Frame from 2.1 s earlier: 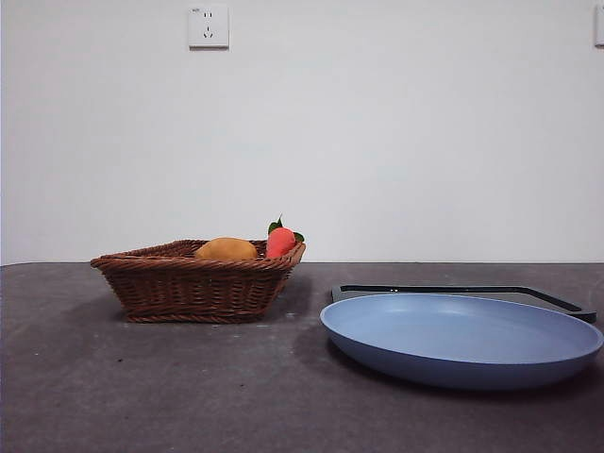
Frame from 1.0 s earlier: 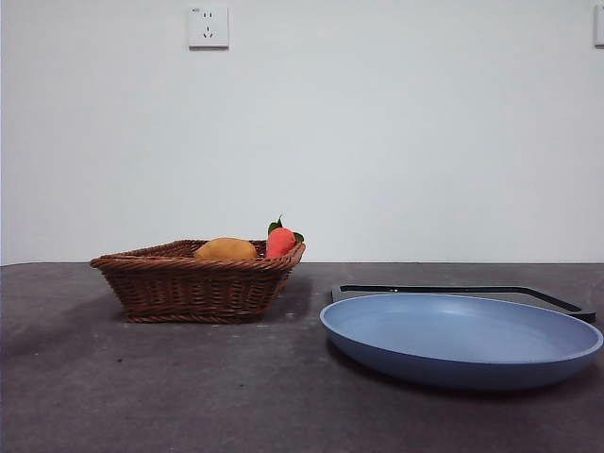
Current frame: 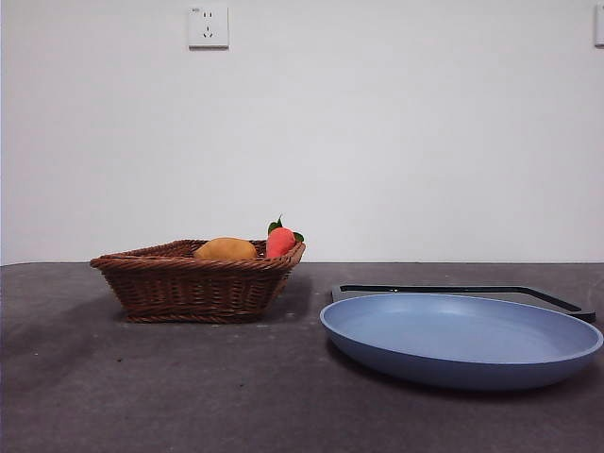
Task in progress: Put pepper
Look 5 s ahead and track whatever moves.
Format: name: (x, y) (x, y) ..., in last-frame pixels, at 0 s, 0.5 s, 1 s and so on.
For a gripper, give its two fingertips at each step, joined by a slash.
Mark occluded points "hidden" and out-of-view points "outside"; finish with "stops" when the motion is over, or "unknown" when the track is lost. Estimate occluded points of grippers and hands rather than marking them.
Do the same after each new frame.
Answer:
blue plate: (462, 341) (462, 341) (462, 341) (463, 324) (467, 280) (501, 161) (514, 120) (515, 118) (514, 126) (478, 199) (459, 233)
green pepper: hidden hidden hidden hidden hidden hidden hidden hidden (206, 230) (295, 114) (401, 172)
left gripper: outside outside outside outside (18, 90)/(69, 46) (135, 152)/(185, 136) (179, 247)/(229, 245) (189, 269)/(220, 268) (194, 234)/(222, 239) (271, 114)/(314, 112) (380, 168)/(424, 175)
right gripper: outside (594, 142)/(601, 146) (550, 276)/(558, 278) (550, 312)/(558, 318) (559, 266)/(568, 271) outside outside outside outside (566, 213)/(578, 219) (555, 232)/(571, 236)

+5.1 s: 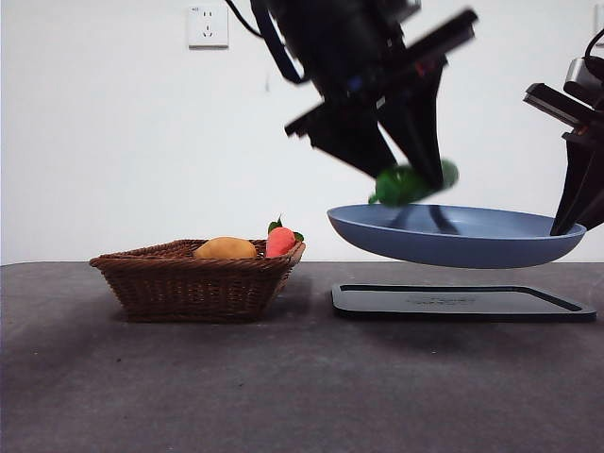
blue plate: (457, 236) (458, 239) (461, 236) (454, 239) (447, 276) (448, 286) stops
green pepper: (413, 183) (417, 222) (417, 216) (424, 224) (441, 270) (443, 280) stops
left gripper: (394, 178)/(438, 187) (395, 214)/(445, 221) (389, 148)/(438, 140) (378, 42)/(423, 14) outside outside outside outside outside outside outside
right gripper: (553, 235)/(570, 239) (555, 237)/(572, 240) (560, 232)/(574, 238) (545, 236)/(556, 244) (527, 276)/(536, 281) (531, 231)/(551, 239) (538, 167)/(570, 180) outside outside outside outside

